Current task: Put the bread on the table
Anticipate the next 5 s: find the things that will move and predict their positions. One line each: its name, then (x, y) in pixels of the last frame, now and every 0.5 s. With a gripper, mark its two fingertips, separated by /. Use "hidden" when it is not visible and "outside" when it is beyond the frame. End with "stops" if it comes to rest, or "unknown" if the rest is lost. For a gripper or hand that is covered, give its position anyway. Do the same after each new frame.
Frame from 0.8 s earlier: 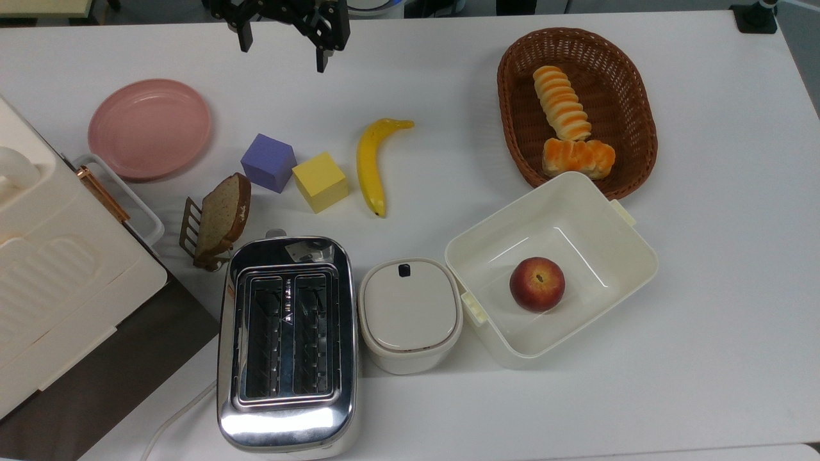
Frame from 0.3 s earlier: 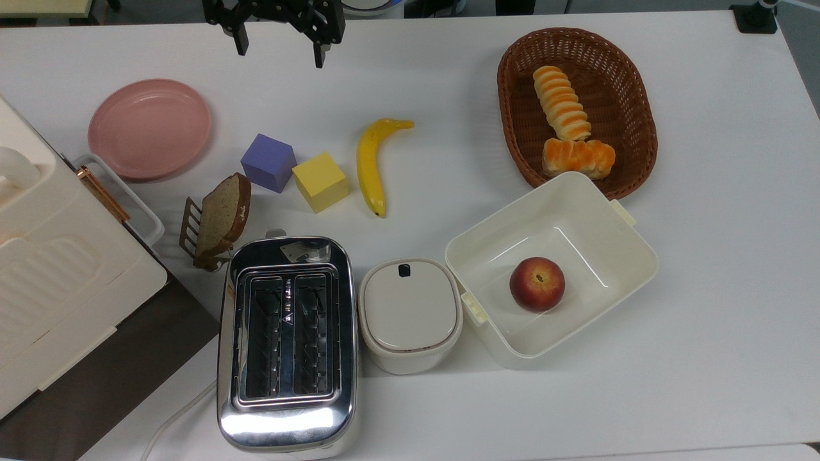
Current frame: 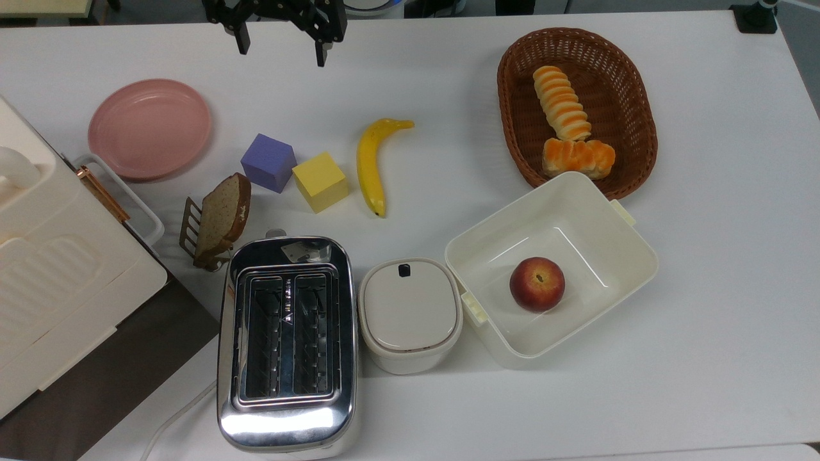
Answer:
gripper: (248, 50)/(319, 62) (252, 49)/(322, 63) (271, 56)/(340, 67) (366, 75)/(431, 76) (436, 68)/(498, 60) (494, 71)/(548, 56) (517, 84)/(565, 68) (527, 93)/(569, 76) (540, 103)/(581, 85) (549, 107)/(591, 92) (545, 110)/(589, 100)

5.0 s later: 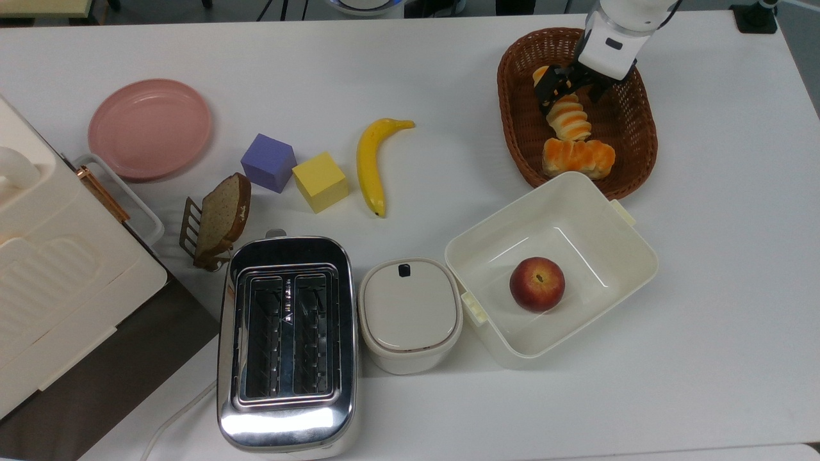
long striped bread roll: (561, 104) (559, 105) (556, 106) (555, 109) (560, 101) (537, 101) (466, 123) (436, 157) (425, 222) stops
gripper: (545, 110)/(590, 100) (540, 112)/(583, 103) (550, 116)/(565, 112) (554, 116)/(558, 116) (567, 108)/(571, 108) (547, 101)/(552, 100) (456, 128)/(461, 129) (430, 136)/(437, 138) (409, 131)/(459, 139) (338, 109)/(403, 126) (225, 47)/(296, 71)

